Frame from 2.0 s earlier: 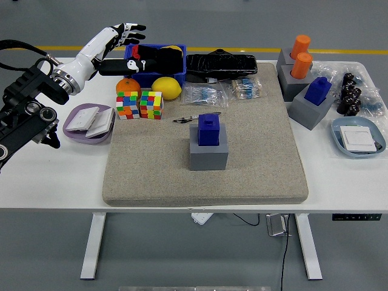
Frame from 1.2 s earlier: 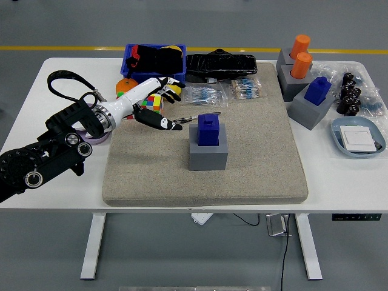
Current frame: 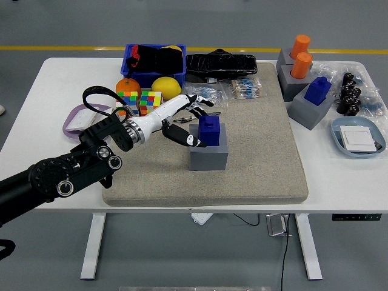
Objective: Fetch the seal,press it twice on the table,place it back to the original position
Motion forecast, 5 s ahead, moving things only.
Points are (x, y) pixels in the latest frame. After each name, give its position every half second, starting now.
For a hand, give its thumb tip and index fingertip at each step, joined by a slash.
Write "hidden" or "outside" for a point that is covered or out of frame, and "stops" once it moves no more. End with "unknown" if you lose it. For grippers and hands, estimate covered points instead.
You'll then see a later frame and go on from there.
blue square seal: (209, 130) (209, 130) (209, 130) (209, 130) (209, 130) (209, 130) (209, 130) (209, 130) (209, 130) (209, 128) (205, 115)
black and white robot hand: (206, 145)/(213, 105) (210, 144)/(216, 101) (209, 142)/(212, 101) (206, 138)/(203, 100) (210, 141)/(206, 104) (213, 140)/(208, 103) (216, 140)/(212, 103) (216, 137)/(213, 104) (216, 135)/(213, 105) (215, 131)/(214, 105) (212, 118)/(209, 91)

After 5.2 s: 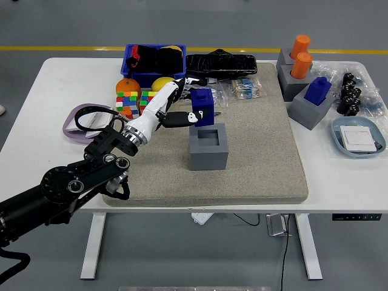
blue square seal: (202, 107) (169, 101) (153, 112) (148, 115) (142, 126) (140, 132) (141, 132) (155, 118) (195, 110) (209, 122) (213, 127)
black and white robot hand: (209, 111)/(206, 82) (176, 105)/(171, 78) (160, 115)/(155, 91) (155, 117)/(150, 94) (149, 126)/(144, 105) (147, 132)/(141, 112) (149, 133)/(143, 113) (161, 119)/(156, 96) (201, 113)/(199, 87) (215, 127)/(217, 101) (220, 131)/(222, 106)

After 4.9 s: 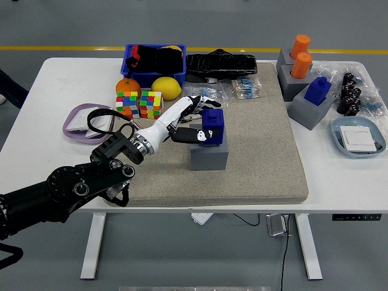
black and white robot hand: (220, 131)/(221, 105) (221, 133)/(222, 108) (216, 132)/(218, 107) (216, 135)/(217, 110) (217, 136)/(219, 113) (215, 150)/(219, 107) (213, 134)/(211, 91) (189, 104)/(179, 65) (141, 78)/(124, 43) (103, 64)/(83, 30) (81, 52)/(58, 18)

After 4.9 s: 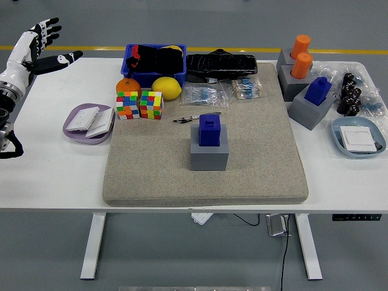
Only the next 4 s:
black and white robot hand: (82, 53)/(59, 19) (78, 46)/(53, 14) (79, 41)/(55, 8) (76, 39)/(52, 6) (77, 39)/(52, 6) (77, 38)/(53, 5) (76, 33)/(53, 1) stops

